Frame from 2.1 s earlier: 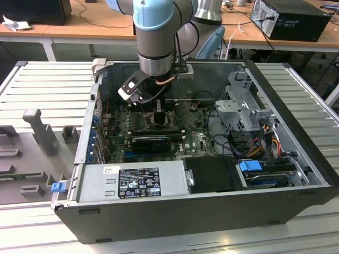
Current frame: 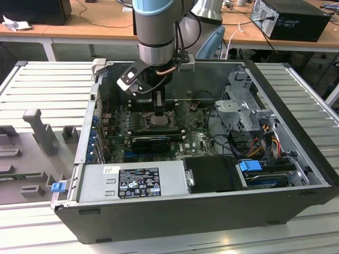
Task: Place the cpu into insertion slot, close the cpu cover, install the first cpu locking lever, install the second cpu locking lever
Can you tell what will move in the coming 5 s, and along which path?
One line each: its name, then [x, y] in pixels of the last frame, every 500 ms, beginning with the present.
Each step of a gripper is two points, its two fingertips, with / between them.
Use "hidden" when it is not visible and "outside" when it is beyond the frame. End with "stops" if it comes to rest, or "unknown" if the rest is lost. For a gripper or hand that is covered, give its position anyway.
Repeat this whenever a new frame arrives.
gripper: [159, 116]/[159, 116] [159, 114]/[159, 114] [161, 113]/[161, 113] [163, 113]/[163, 113] [163, 110]/[163, 110] [164, 102]/[164, 102] [169, 102]/[169, 102] [173, 103]/[173, 103] [177, 104]/[177, 104] [178, 106]/[178, 106] [182, 107]/[182, 106]

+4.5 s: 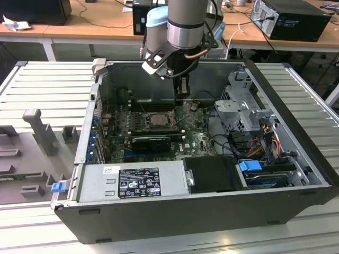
metal CPU socket cover: [180, 113] [180, 113] [180, 113] [180, 113] [179, 113] [177, 112] [175, 112] [173, 111] stops
gripper: [178, 106]/[178, 106] [182, 107]/[182, 106] [186, 107]/[186, 107] [196, 108]/[196, 107] [195, 109]/[195, 109] [190, 110]/[189, 109] [186, 110]/[186, 110] [182, 110]/[182, 110] [181, 110]/[180, 110] stops

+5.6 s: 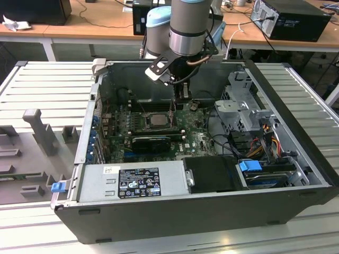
metal CPU socket cover: [171, 111] [170, 111] [167, 113] [161, 118] stops
gripper: [178, 110]/[178, 110] [178, 110]/[177, 110] [176, 110]/[176, 110] [174, 110]/[174, 110] [172, 113]/[172, 112] [170, 114]/[170, 114] [165, 114]/[165, 114] [161, 114]/[161, 114] [159, 114]/[159, 114] stops

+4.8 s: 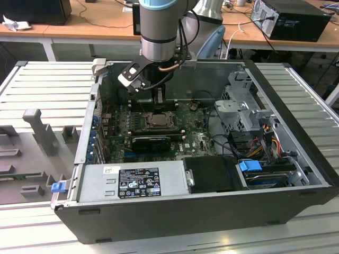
gripper: [157, 114]/[157, 114] [157, 111]/[157, 111] [158, 103]/[158, 103] stops

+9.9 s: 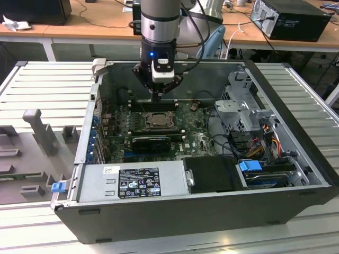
gripper: [156, 103]/[156, 103] [156, 103]/[156, 103] [156, 103]/[156, 103] [156, 103]/[156, 103] [155, 103]/[155, 103] [154, 103]/[154, 103] [154, 104]/[153, 104] [153, 104]/[153, 104] [149, 104]/[149, 104] [147, 104]/[147, 104] [142, 104]/[142, 104]

